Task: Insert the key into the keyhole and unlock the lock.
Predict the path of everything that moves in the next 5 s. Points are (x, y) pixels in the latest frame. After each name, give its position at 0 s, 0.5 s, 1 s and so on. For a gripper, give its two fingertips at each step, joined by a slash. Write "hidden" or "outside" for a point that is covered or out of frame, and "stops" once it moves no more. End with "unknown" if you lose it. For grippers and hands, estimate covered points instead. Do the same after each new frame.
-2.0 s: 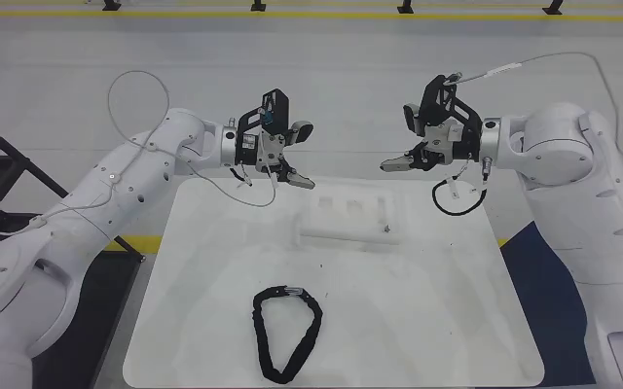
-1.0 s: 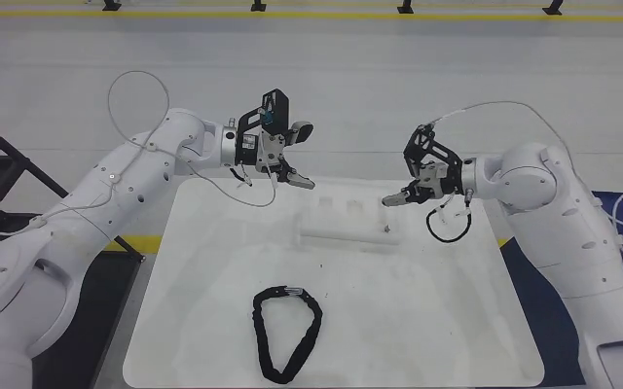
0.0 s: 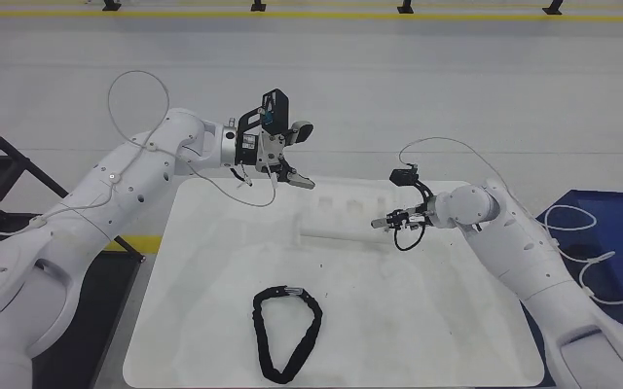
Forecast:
small metal key: (386, 229) (386, 229) (386, 229) hidden (386, 229) (386, 229) (382, 213) (378, 198) (382, 190) (387, 182) (391, 173)
robot's left gripper: (311, 128)/(314, 189) (311, 128)/(314, 189) (311, 128)/(314, 189) (311, 128)/(314, 189) (311, 128)/(314, 189) (311, 128)/(314, 189) (311, 128)/(314, 189) (311, 128)/(314, 189) (311, 128)/(314, 189) (311, 128)/(314, 189) (308, 144)/(312, 201)
robot's right gripper: (370, 224)/(405, 220) (366, 216)/(402, 217) (359, 221)/(397, 217) (358, 233)/(399, 224) (374, 233)/(393, 230) (384, 229)/(389, 229) (386, 219)/(387, 219) (373, 200)/(374, 200) (365, 182)/(366, 182) (389, 171)/(390, 171) (391, 171)/(391, 171)

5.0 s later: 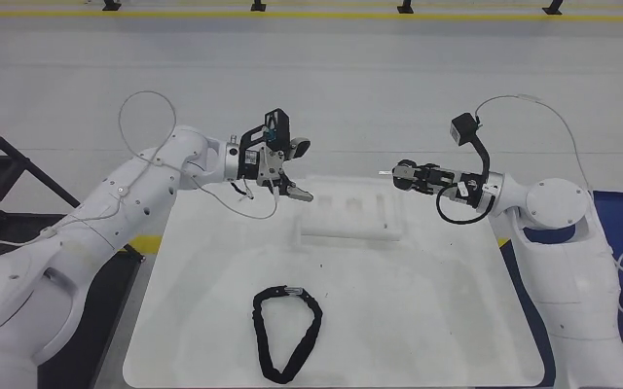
small metal key: (391, 173) (391, 173) (391, 173) (391, 173) (391, 173) (391, 173) (391, 173) (389, 176) (380, 191) (373, 204) (365, 220)
black chain lock: (287, 332) (287, 332) (287, 332) (287, 332) (287, 332) (287, 332) (287, 332) (289, 327) (291, 302) (298, 271) (306, 247)
robot's left gripper: (308, 144)/(312, 201) (303, 213)/(300, 267) (296, 253)/(285, 309) (297, 254)/(286, 310) (296, 267)/(285, 323) (294, 269)/(283, 320) (294, 283)/(289, 308) (296, 285)/(295, 288) (301, 266)/(301, 269) (302, 232)/(302, 236) (302, 222)/(303, 225)
robot's right gripper: (391, 171)/(391, 171) (391, 171)/(391, 171) (391, 171)/(391, 171) (391, 171)/(391, 171) (391, 171)/(391, 171) (391, 171)/(391, 171) (391, 171)/(391, 171) (391, 171)/(391, 171) (383, 183)/(383, 184) (371, 204)/(371, 205) (370, 209)/(370, 209)

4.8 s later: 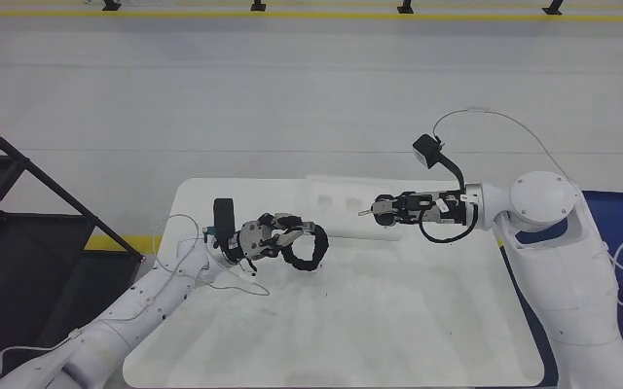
small metal key: (370, 211) (357, 232) (345, 255) (340, 268) (340, 264) (340, 259) (344, 250) (347, 241) (350, 236) (341, 249) (338, 253)
black chain lock: (306, 246) (306, 248) (314, 256) (326, 267) (336, 269) (341, 270) (331, 273) (321, 276) (313, 276) stops
robot's left gripper: (301, 221)/(302, 225) (302, 220)/(303, 224) (311, 227)/(312, 231) (331, 235)/(331, 239) (335, 242)/(335, 246) (339, 249)/(339, 253) (336, 247)/(337, 251) (320, 250)/(321, 254) (309, 258)/(310, 262) stops
robot's right gripper: (370, 209)/(370, 209) (363, 214)/(364, 214) (343, 257)/(343, 257) (340, 265)/(340, 266) (340, 259)/(340, 259) (338, 260)/(338, 261) (336, 258)/(337, 258) (349, 236)/(350, 236) (349, 233)/(350, 233) (338, 246)/(339, 246) (336, 250)/(337, 250)

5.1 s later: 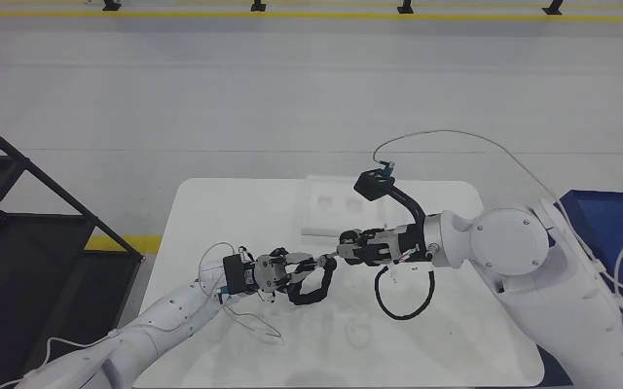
small metal key: (338, 253) (337, 260) (332, 262) (332, 262) (328, 265) (326, 267) (327, 266) (331, 263) (336, 259) (337, 252) (342, 244)
robot's left gripper: (312, 261)/(313, 265) (313, 263)/(314, 267) (314, 264)/(315, 268) (312, 265)/(314, 269) (313, 266)/(314, 270) (317, 269)/(318, 273) (317, 268)/(318, 272) (319, 266)/(320, 270) (319, 263)/(320, 267) (316, 254)/(317, 258) (319, 249)/(321, 253)
robot's right gripper: (336, 250)/(337, 250) (335, 258)/(336, 258) (329, 261)/(330, 261) (329, 260)/(329, 260) (325, 265)/(326, 264) (322, 266)/(323, 265) (322, 264)/(323, 264) (320, 262)/(326, 259) (320, 250)/(334, 246) (323, 250)/(355, 228) (323, 278)/(353, 234)

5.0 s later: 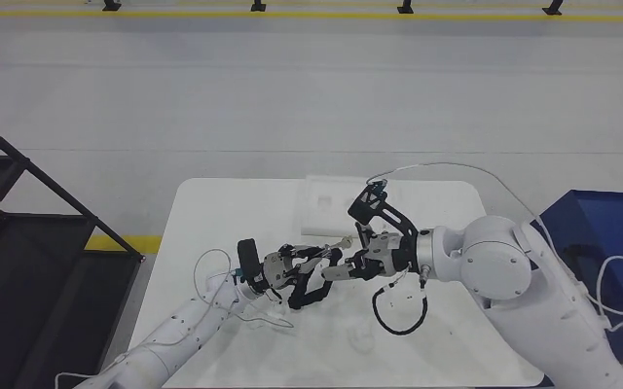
robot's right gripper: (323, 278)/(353, 234) (311, 272)/(345, 233) (307, 269)/(342, 233) (310, 270)/(346, 234) (315, 273)/(351, 227) (308, 284)/(343, 234) (312, 293)/(346, 241) (320, 292)/(352, 236) (317, 299)/(347, 241) (329, 273)/(362, 225) (329, 276)/(358, 223)

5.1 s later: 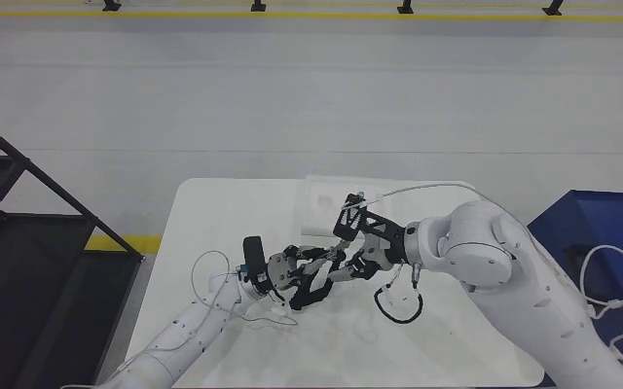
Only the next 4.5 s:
small metal key: (340, 245) (340, 246) (340, 246) (342, 246) (343, 248) (342, 248) (342, 247) (343, 249) (349, 258) (351, 264)
black chain lock: (316, 277) (316, 277) (316, 277) (316, 277) (316, 278) (317, 278) (322, 278) (333, 279) (338, 283) (337, 286)
robot's left gripper: (325, 250)/(326, 254) (324, 250)/(325, 253) (324, 250)/(325, 254) (325, 251)/(326, 254) (326, 251)/(327, 255) (327, 251)/(328, 255) (328, 253)/(329, 256) (330, 254)/(331, 257) (332, 261)/(333, 265) (333, 261)/(335, 272)
robot's right gripper: (330, 281)/(352, 222) (350, 290)/(343, 218) (349, 293)/(336, 220) (352, 270)/(338, 220) (345, 251)/(342, 239) (340, 244)/(340, 243) (333, 254)/(333, 253) (333, 254)/(333, 253) (344, 285)/(350, 232) (349, 294)/(356, 230)

